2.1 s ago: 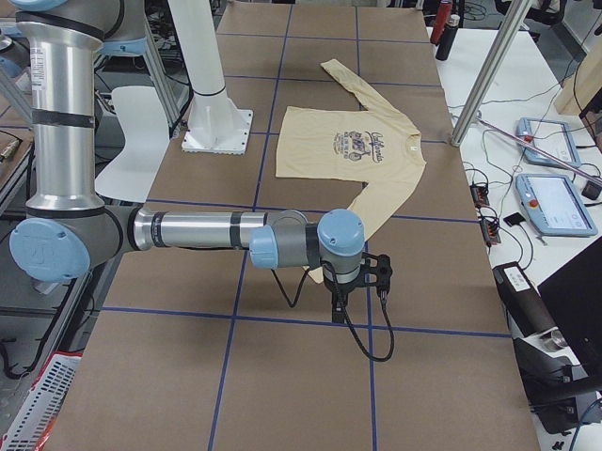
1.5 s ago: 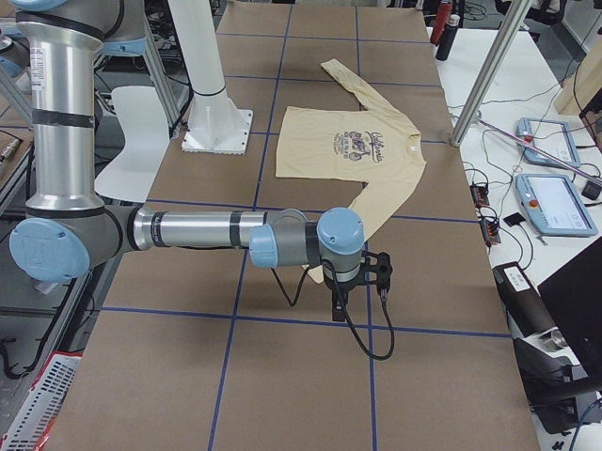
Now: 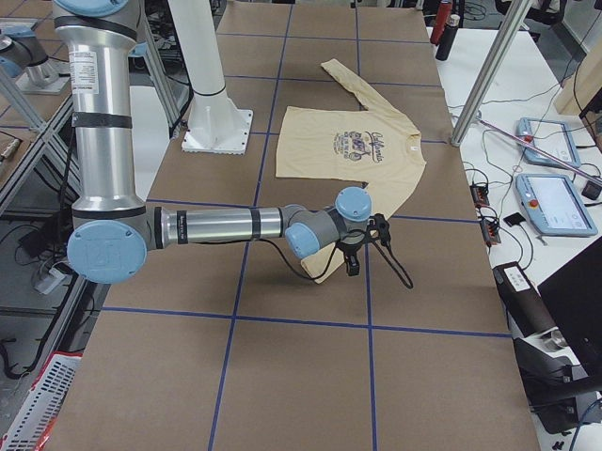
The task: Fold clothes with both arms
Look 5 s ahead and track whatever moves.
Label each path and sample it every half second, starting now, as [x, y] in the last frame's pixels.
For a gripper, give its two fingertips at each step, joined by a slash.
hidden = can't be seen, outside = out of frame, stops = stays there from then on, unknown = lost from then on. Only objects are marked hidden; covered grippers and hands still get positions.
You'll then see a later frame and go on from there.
robot's right gripper: [343, 244]/[350, 270] [333, 243]/[337, 268] [321, 254]/[322, 279] [314, 257]/[315, 282] [313, 262]/[314, 280] [314, 259]/[314, 275] [315, 262]/[315, 263] [322, 241]/[322, 242] [350, 189]/[350, 190] [372, 137]/[372, 138] [393, 101]/[393, 102]

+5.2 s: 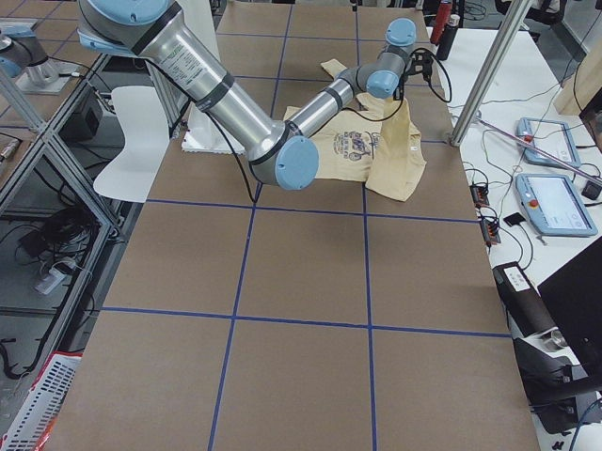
robot's left gripper: [359, 7]/[354, 13] [359, 8]/[355, 14] [361, 8]/[357, 14] [366, 8]/[361, 14] [368, 9]/[363, 14] [368, 9]/[364, 14] [368, 15]/[366, 21] [357, 31]/[357, 38] [342, 50]/[344, 58] [336, 56]/[338, 64] [333, 57]/[335, 66]
robot's right gripper: [395, 97]/[395, 97] [385, 100]/[386, 100] [378, 110]/[378, 110] [378, 111]/[378, 112] [380, 109]/[380, 111] [381, 94]/[381, 110] [382, 90]/[381, 107] [382, 92]/[380, 109] [378, 97]/[376, 115] [371, 112]/[372, 128] [369, 132]/[370, 150]

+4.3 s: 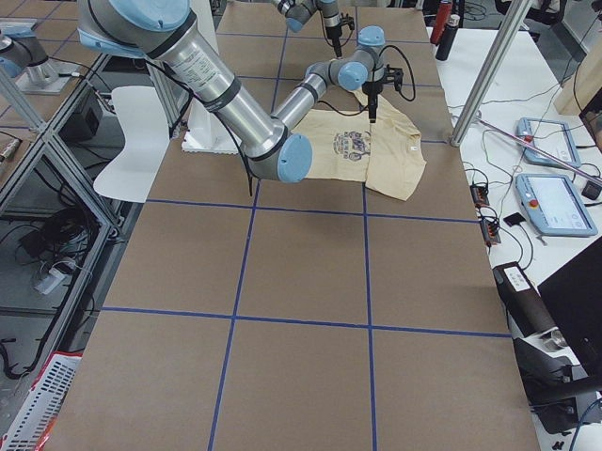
robot's left gripper: [338, 56]/[340, 64] [334, 56]/[336, 65] [331, 59]/[333, 67] [330, 61]/[331, 67] [329, 63]/[329, 65] [327, 60]/[327, 60] [329, 57]/[329, 57] [355, 47]/[355, 47] [375, 49]/[375, 49] [375, 78]/[375, 78] [385, 100]/[385, 100]
robot's right gripper: [373, 106]/[373, 123] [368, 127]/[370, 144] [369, 137]/[372, 155] [370, 138]/[372, 156] [370, 138]/[373, 157] [369, 142]/[371, 161] [357, 166]/[359, 185] [341, 188]/[344, 209] [333, 199]/[336, 220] stops

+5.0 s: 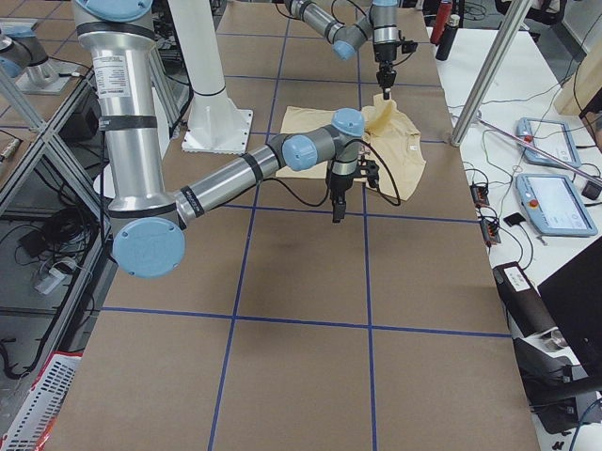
robot's left gripper: [386, 102]/[386, 102] [378, 122]/[378, 122] [359, 138]/[359, 138] [354, 143]/[354, 143] [353, 143]/[354, 144] [352, 139]/[355, 140] [347, 123]/[350, 123] [339, 102]/[342, 105] [331, 88]/[334, 93] [328, 85]/[330, 90] [326, 85]/[328, 90]
robot's right gripper: [333, 200]/[336, 221] [334, 199]/[337, 220] [334, 200]/[336, 222] [334, 200]/[337, 222] [334, 202]/[337, 223] [336, 198]/[338, 220] [343, 174]/[342, 195] [330, 160]/[326, 180] [307, 153]/[302, 171] [293, 152]/[288, 170] [289, 159]/[283, 176]

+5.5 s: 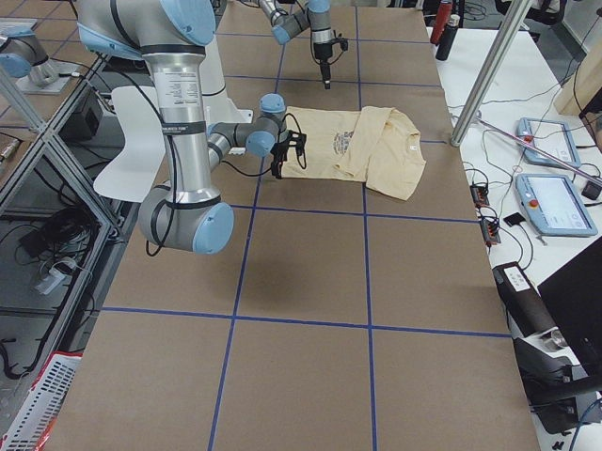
robot's left gripper: [325, 85]/[327, 90] [325, 85]/[327, 91] [325, 85]/[327, 91] [324, 86]/[326, 91] [323, 87]/[325, 92] [323, 87]/[325, 92] [316, 92]/[318, 99] [299, 101]/[301, 111] [290, 106]/[292, 115] stops
robot's right gripper: [285, 162]/[280, 178] [284, 165]/[280, 175] [285, 166]/[282, 176] [286, 168]/[282, 179] [284, 170]/[282, 177] [284, 171]/[284, 171] [285, 167]/[285, 168] stops

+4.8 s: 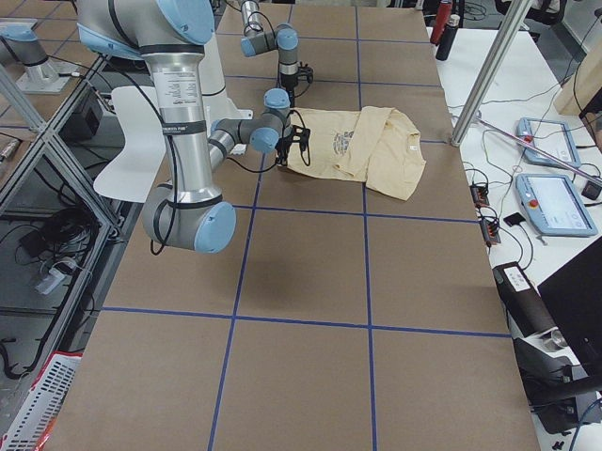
pale yellow long-sleeved shirt: [355, 148] [355, 148] [355, 148] [355, 147] [355, 147] [354, 146] [350, 146] [345, 145] [339, 145] [329, 145] [324, 145]
robot's left gripper: [290, 106]/[291, 114] [290, 106]/[291, 114] [290, 106]/[291, 113] [290, 108]/[290, 112] [290, 109]/[290, 109] [288, 103]/[288, 103] [284, 102]/[284, 102] [282, 100]/[282, 100] [271, 98]/[271, 98] [260, 93]/[260, 93] [268, 90]/[268, 90]
robot's right gripper: [285, 165]/[285, 165] [285, 165]/[285, 165] [285, 165]/[285, 165] [286, 165]/[285, 165] [286, 165]/[286, 165] [285, 162]/[285, 163] [281, 159]/[281, 159] [278, 155]/[277, 156] [261, 154]/[261, 154] [247, 150]/[247, 151] [261, 150]/[261, 150]

